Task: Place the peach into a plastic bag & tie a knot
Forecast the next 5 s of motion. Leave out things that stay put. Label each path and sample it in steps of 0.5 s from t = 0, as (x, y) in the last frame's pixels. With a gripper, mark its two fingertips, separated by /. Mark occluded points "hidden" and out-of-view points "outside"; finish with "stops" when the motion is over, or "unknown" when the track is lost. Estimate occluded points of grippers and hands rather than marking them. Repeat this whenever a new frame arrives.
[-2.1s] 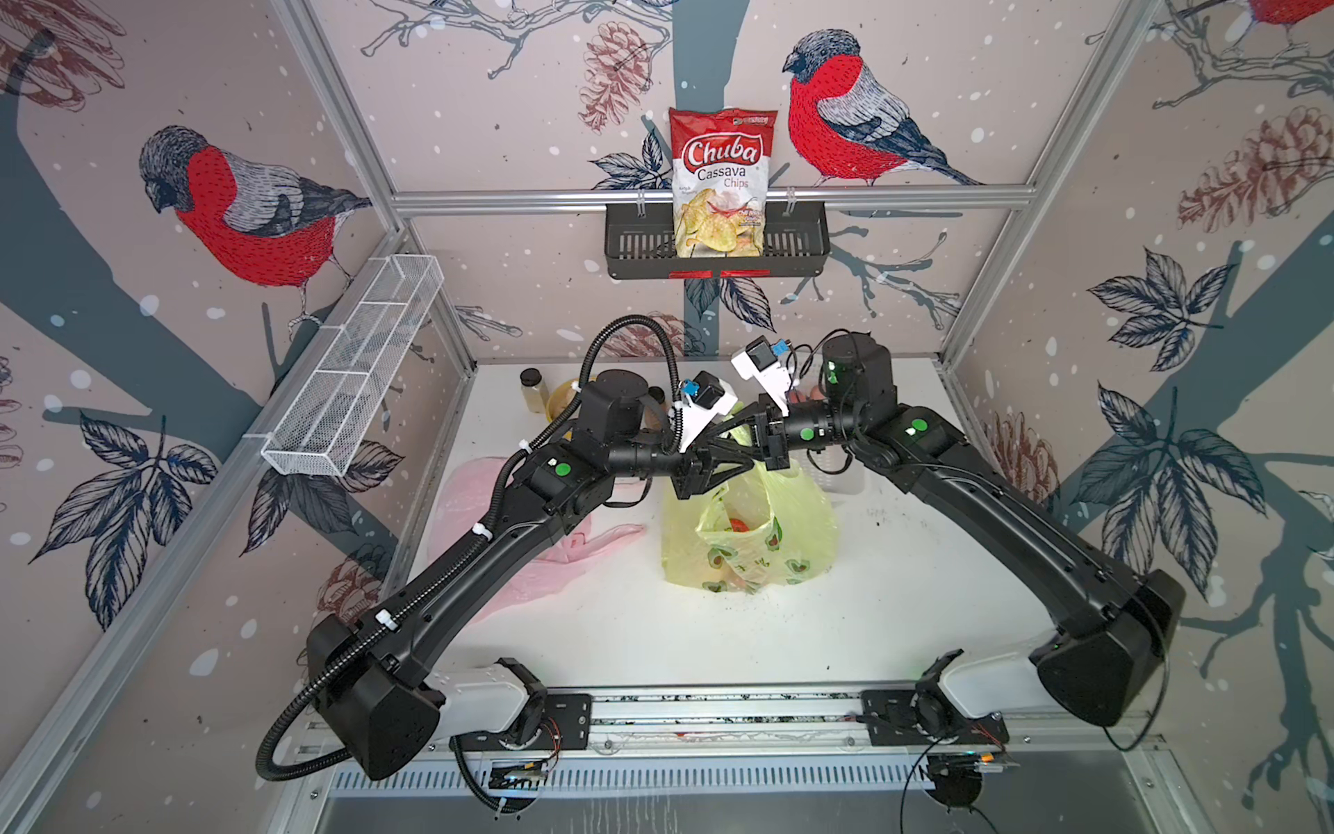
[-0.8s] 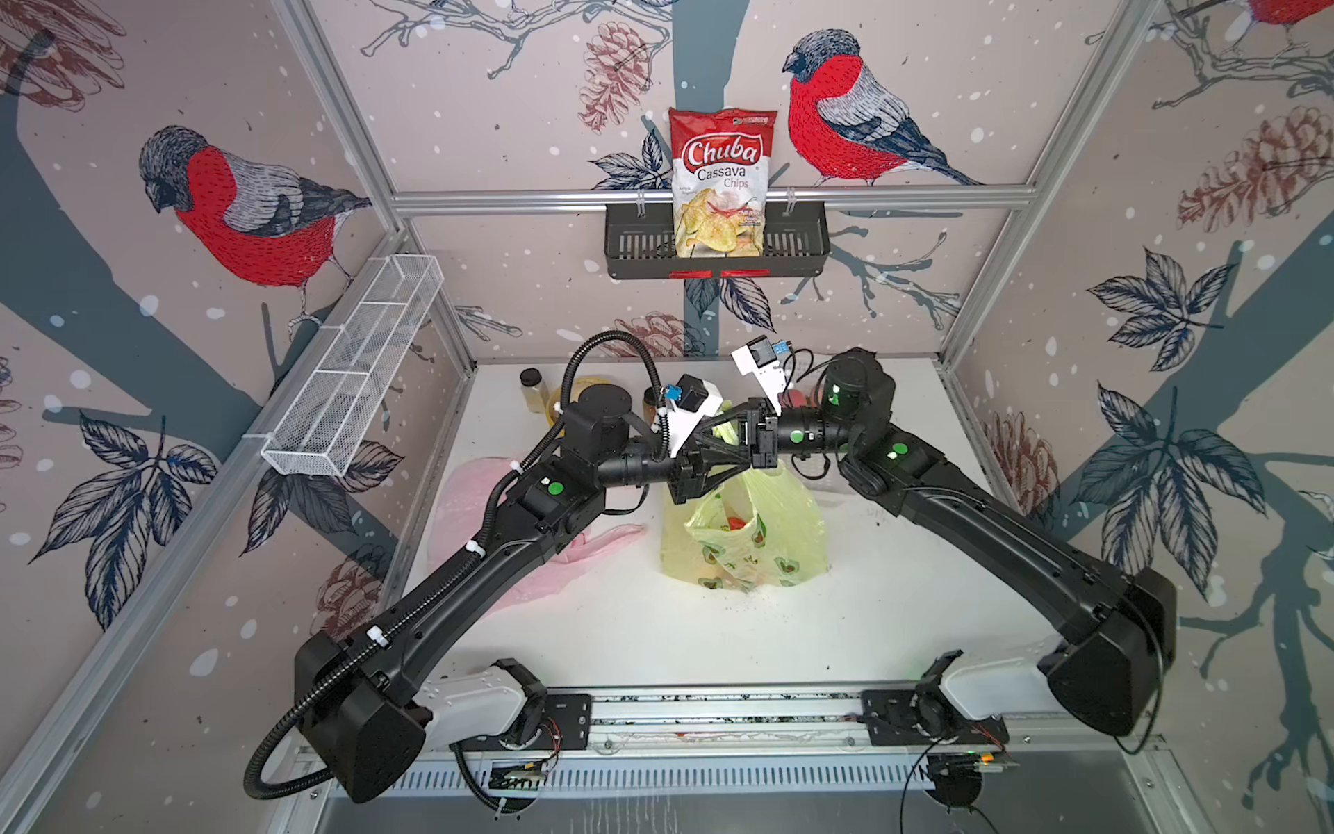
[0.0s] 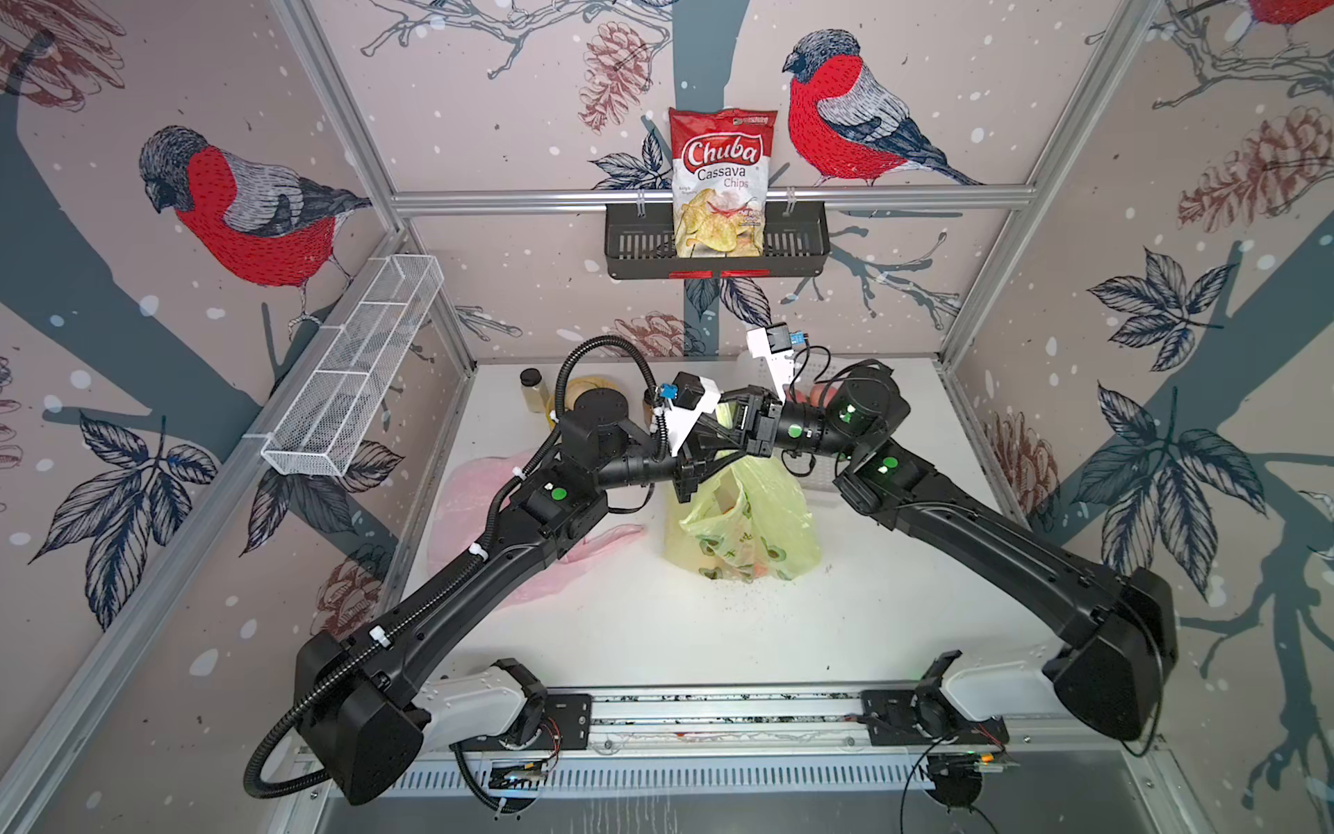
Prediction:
yellow-green plastic bag: (742, 513) (732, 508) (724, 508) (728, 523) stops
peach: (727, 546) (723, 530) (719, 519) (721, 531) stops
robot's left gripper: (750, 445)/(751, 446) (742, 438)/(742, 440) (749, 456)/(749, 457) (751, 472)/(751, 473) (750, 477)/(750, 478) (749, 478)/(750, 479) (745, 474)/(747, 481) (744, 468)/(749, 488) (744, 485)/(744, 486) (742, 485)/(743, 490) (741, 461)/(742, 463)
robot's right gripper: (684, 409)/(684, 409) (722, 417)/(727, 407) (772, 380)/(783, 380) (737, 442)/(744, 443) (754, 459)/(752, 452) (742, 461)/(742, 458) (729, 465)/(729, 464) (724, 468)/(724, 467) (725, 476)/(725, 476) (724, 479)/(723, 478) (741, 471)/(737, 465)

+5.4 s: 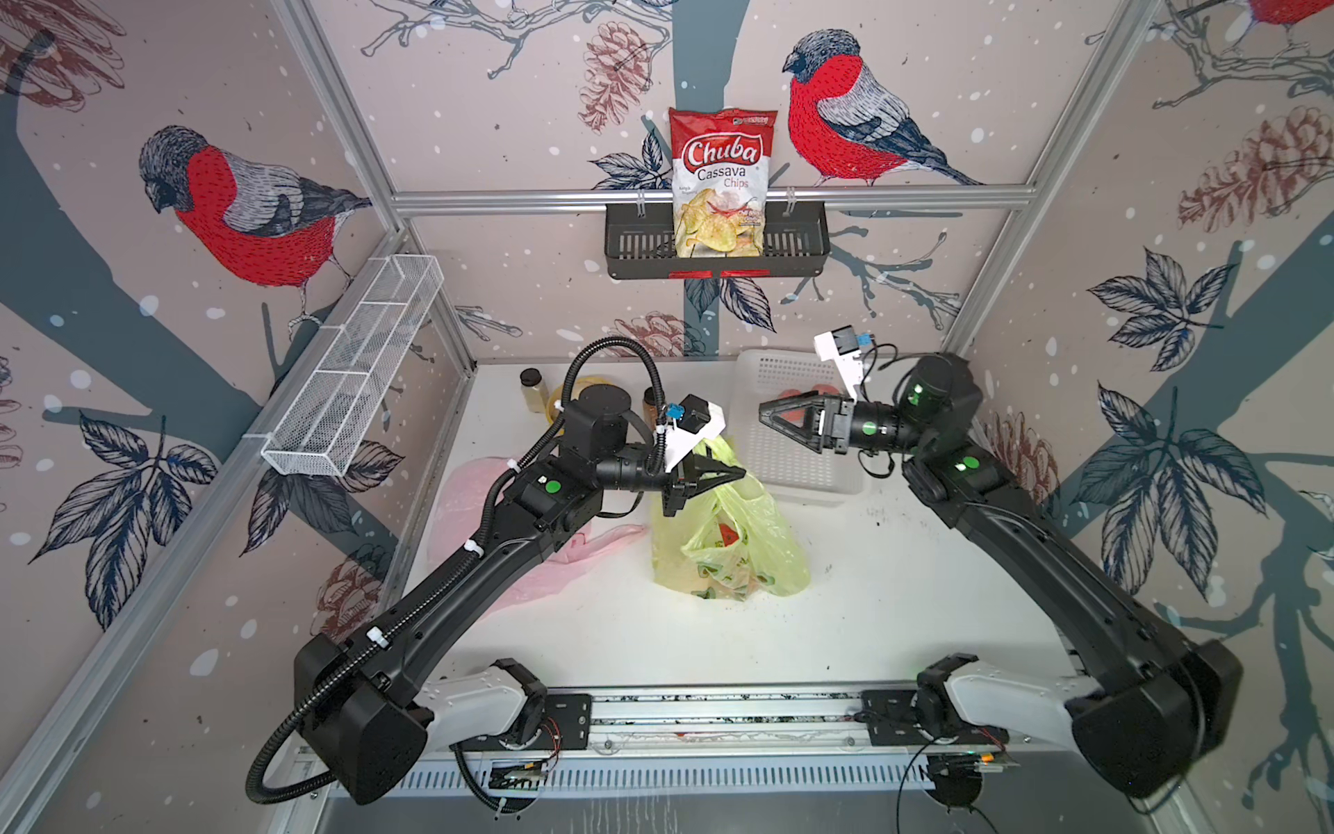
peach: (725, 538) (725, 540) (725, 542) (713, 568) (713, 571) (715, 572) (719, 572) (722, 573) (724, 574) (727, 579) (730, 584)
robot's right gripper: (759, 415)/(759, 409) (715, 448)/(713, 447) (725, 447)/(725, 446) (748, 422)/(748, 422) (757, 425)/(757, 425) (766, 425)/(766, 425) (752, 438)/(752, 438) (740, 513)/(740, 513) (732, 505)/(732, 505) stops

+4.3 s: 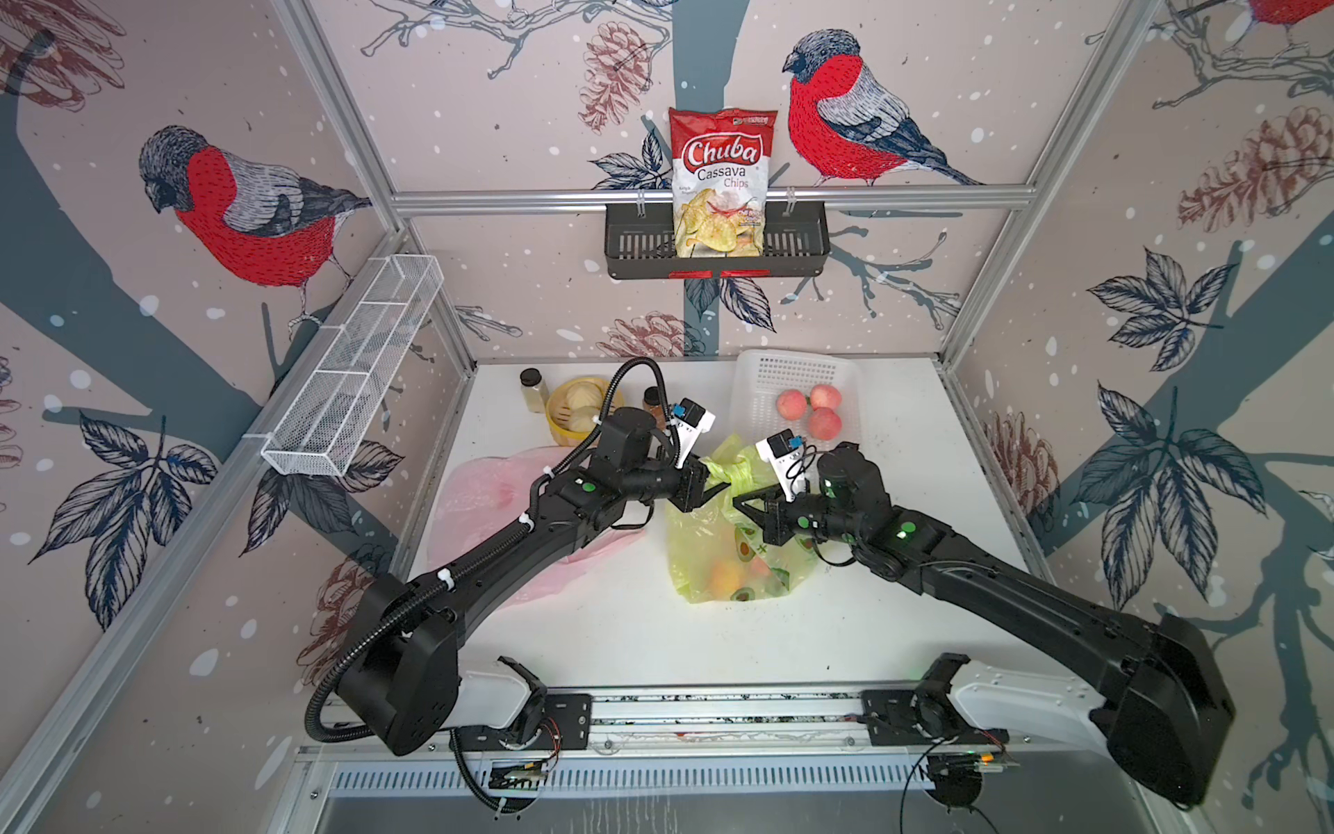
peach: (725, 575) (730, 584) (731, 584) (731, 582) (722, 572) (696, 578) (688, 581) (691, 561) (692, 556) (686, 566) (679, 563)
robot's left gripper: (722, 472)/(733, 479) (723, 478)/(736, 493) (728, 483)/(742, 499) (739, 473)/(751, 485) (747, 470)/(748, 471) (734, 489)/(735, 491) (724, 485)/(724, 486) (712, 467)/(721, 487) (706, 473)/(717, 507) (735, 511)/(735, 512) (708, 491)/(708, 492)
robot's right gripper: (734, 501)/(735, 501) (734, 503)/(734, 503) (734, 503)/(734, 503) (731, 509)/(731, 509) (732, 501)/(749, 479) (735, 485)/(753, 445) (706, 532)/(717, 502) (709, 498)/(710, 498) (730, 491)/(731, 490) (721, 503)/(721, 502) (738, 494)/(739, 494)

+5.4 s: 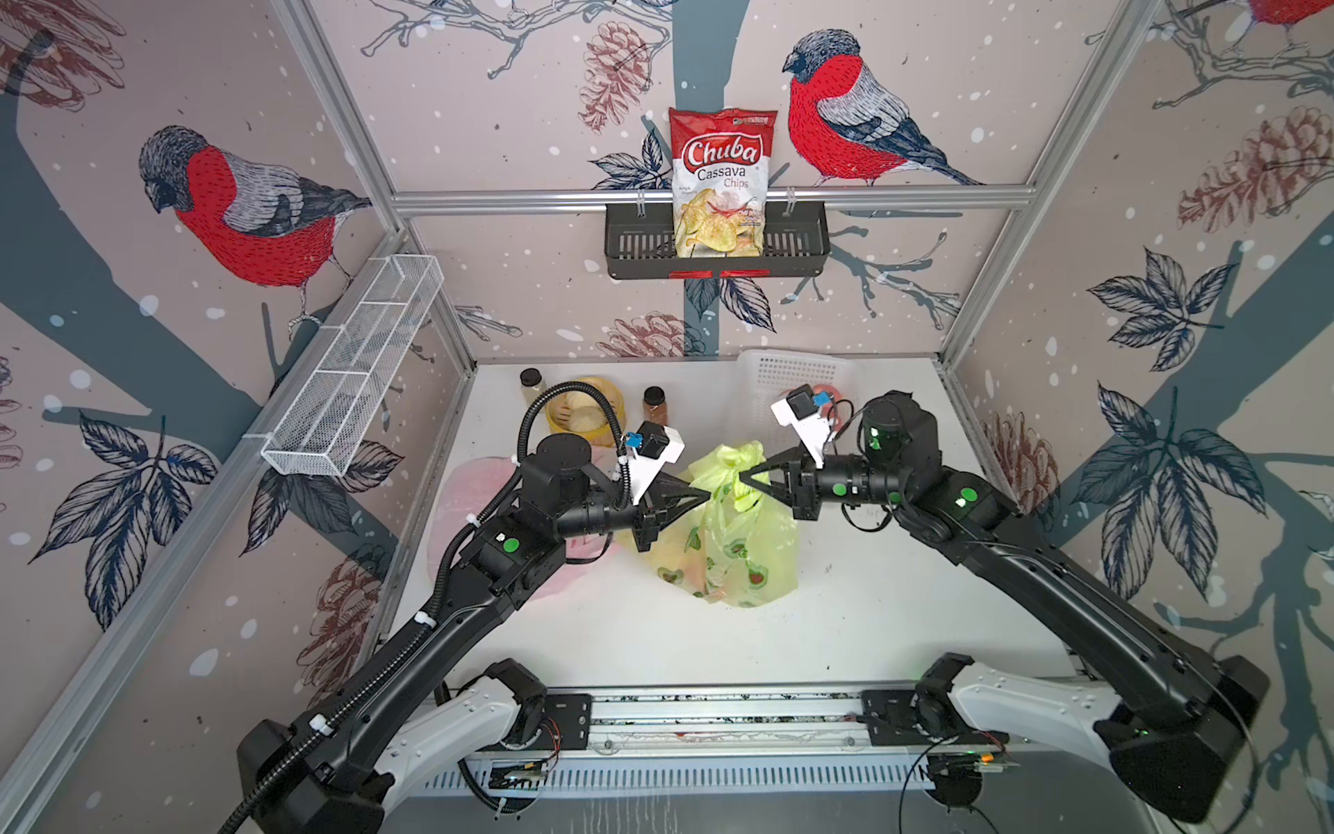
yellow-green plastic bag: (725, 532) (727, 513) (725, 497) (713, 510) (705, 545) (704, 543) (692, 547) (695, 549) (708, 546) (711, 537) (704, 524)
peach: (677, 559) (702, 557) (715, 536) (713, 546) (716, 582) (704, 580) (689, 587) (705, 584) (727, 578) (728, 566) (711, 560)
robot's left gripper: (708, 493)/(709, 495) (709, 506)/(709, 508) (697, 478)/(715, 507) (653, 423)/(695, 479) (706, 451)/(725, 519) (707, 470)/(712, 483) (697, 476)/(698, 479) (701, 495)/(702, 497) (710, 510)/(711, 512) (714, 507)/(715, 509) (718, 498)/(720, 502)
robot's right gripper: (741, 474)/(741, 473) (751, 449)/(752, 449) (744, 438)/(744, 438) (729, 464)/(729, 464) (724, 481)/(724, 481) (720, 484)/(721, 483) (725, 487)/(728, 482) (727, 474)/(730, 470) (728, 454)/(730, 452) (725, 446)/(725, 446) (709, 447)/(709, 447)

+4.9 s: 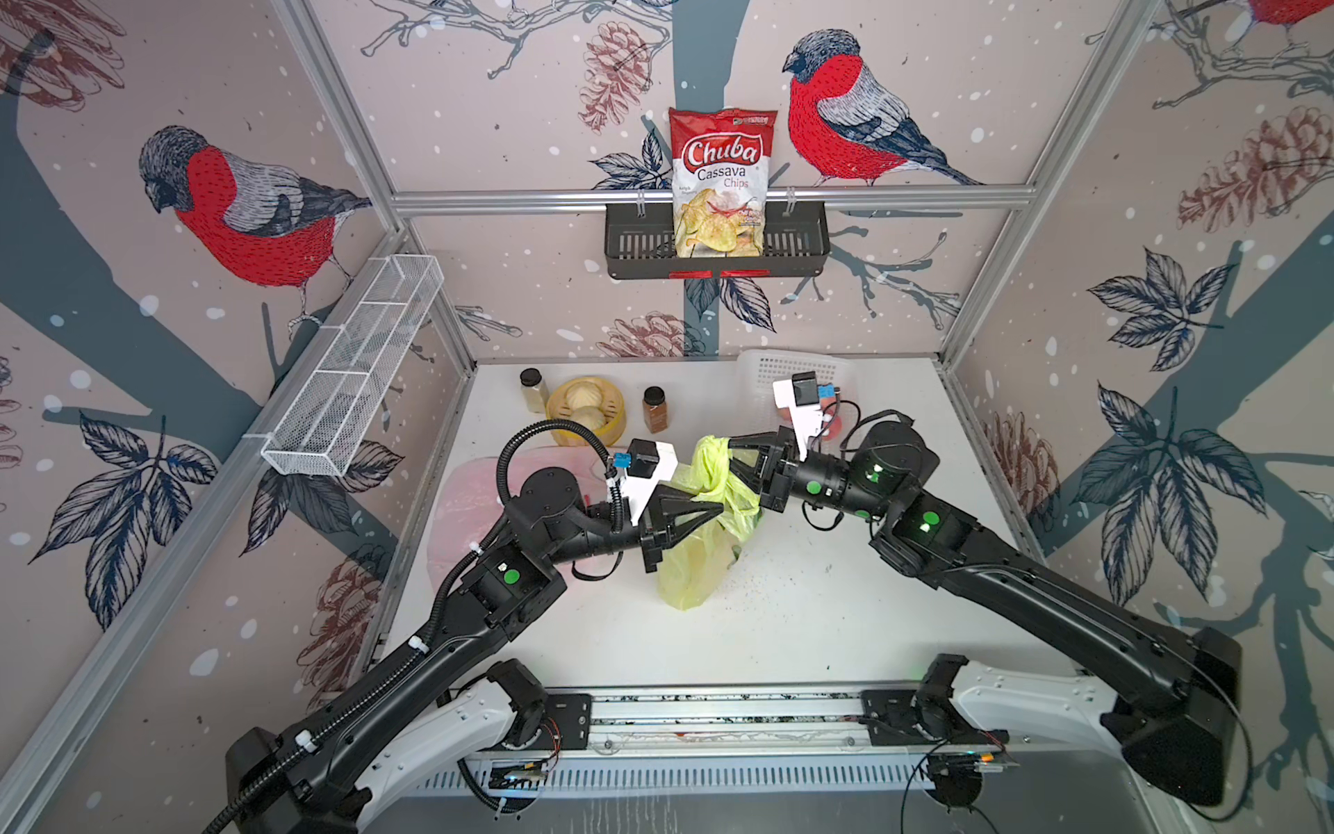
yellow-green plastic bag: (707, 523) (699, 527) (714, 535) (722, 543) (711, 553) (700, 563) (695, 559) (691, 558) (686, 563) stops
peach: (715, 559) (702, 565) (711, 573) (717, 581) (710, 591) (703, 601) (692, 599) stops
robot's left gripper: (721, 504)/(721, 505) (687, 490)/(702, 527) (692, 485)/(704, 508) (703, 486)/(719, 522) (681, 482)/(698, 521) (687, 481)/(692, 504) (694, 480)/(698, 497) (697, 488)/(697, 490) stops
robot's right gripper: (710, 445)/(710, 445) (715, 454)/(715, 453) (701, 468)/(701, 468) (695, 461)/(695, 461) (696, 467)/(696, 466) (698, 469)/(698, 469) (692, 474)/(692, 473) (691, 471)/(691, 471) (705, 489)/(711, 486) (739, 498)/(755, 487) (722, 524)/(733, 516)

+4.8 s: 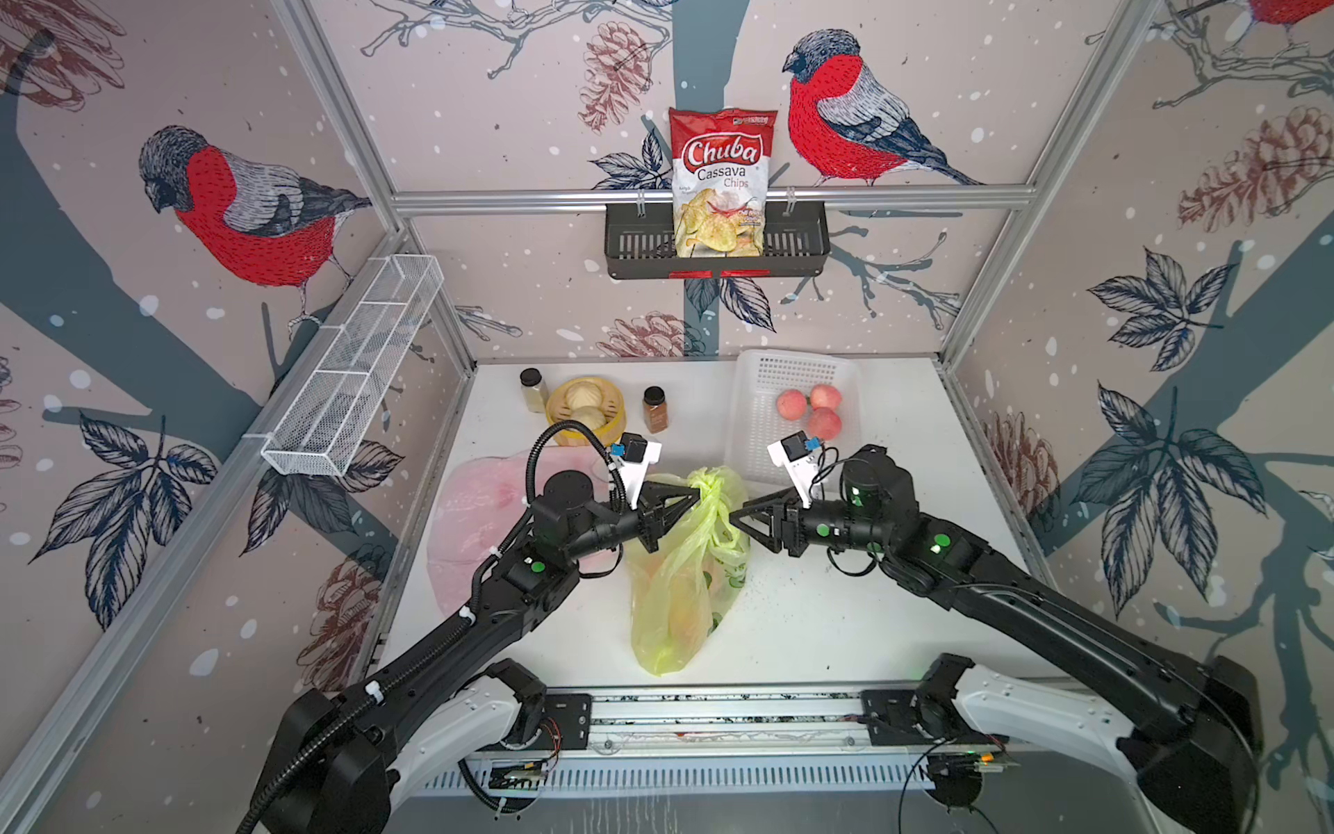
yellow-green plastic bag: (688, 571) (689, 565) (700, 541) (713, 530) (693, 507) (688, 518) (690, 546) (688, 553) (689, 551) (704, 544) (719, 537)
peach: (690, 605) (691, 600) (699, 582) (711, 575) (675, 548) (686, 560) (690, 580) (689, 584) (691, 583) (709, 579) (726, 575)
robot's left gripper: (699, 492)/(699, 493) (699, 492)/(699, 493) (683, 457)/(684, 458) (645, 425)/(646, 425) (628, 390)/(629, 391) (661, 440)/(662, 440) (666, 448)/(667, 448) (666, 450)/(667, 450) (666, 450)/(667, 450) (668, 473)/(669, 473) (669, 488)/(670, 488)
robot's right gripper: (731, 517)/(743, 508) (719, 522)/(723, 520) (744, 512)/(744, 512) (762, 514)/(762, 514) (765, 499)/(765, 498) (701, 456)/(701, 455) (689, 457)/(690, 456) (704, 503)/(725, 491) (718, 598)/(755, 559) (744, 532)/(753, 527) (737, 489)/(738, 489)

